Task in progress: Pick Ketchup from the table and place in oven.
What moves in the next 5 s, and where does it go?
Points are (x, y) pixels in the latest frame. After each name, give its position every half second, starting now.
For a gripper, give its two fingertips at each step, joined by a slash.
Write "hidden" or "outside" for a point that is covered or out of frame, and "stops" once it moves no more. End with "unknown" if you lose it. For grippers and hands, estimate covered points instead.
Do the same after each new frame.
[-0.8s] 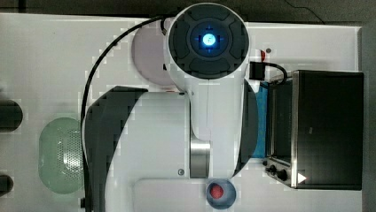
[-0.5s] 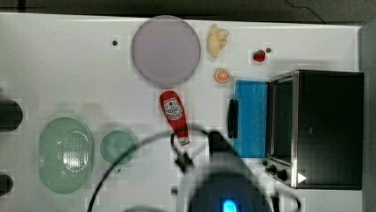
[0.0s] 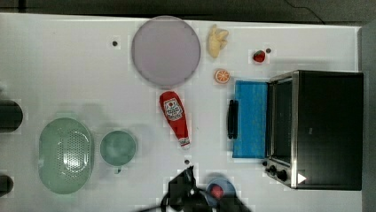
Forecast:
red ketchup bottle: (175, 116) (175, 116) (175, 116) (175, 116) (172, 114) (170, 113) (177, 115) (215, 109) (249, 112) (267, 120) (279, 116)
gripper: outside/(189, 180) (196, 152)/(170, 130) (194, 135)/(169, 128) (187, 112)/(162, 113) (188, 127)/(166, 128) (182, 119)/(165, 121) (191, 125)/(173, 127) (231, 113)/(209, 115) (254, 123)/(237, 125) (265, 134)/(251, 135) (283, 119)/(270, 119)

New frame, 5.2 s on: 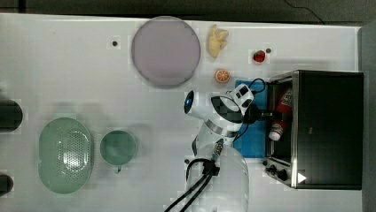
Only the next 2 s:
red ketchup bottle: (283, 114) (282, 118) (283, 120) (284, 123) (284, 124)
gripper: (284, 119)/(271, 119) (285, 121)/(266, 121) (270, 121)/(250, 114) (221, 100)/(201, 79) (202, 114)/(183, 85)

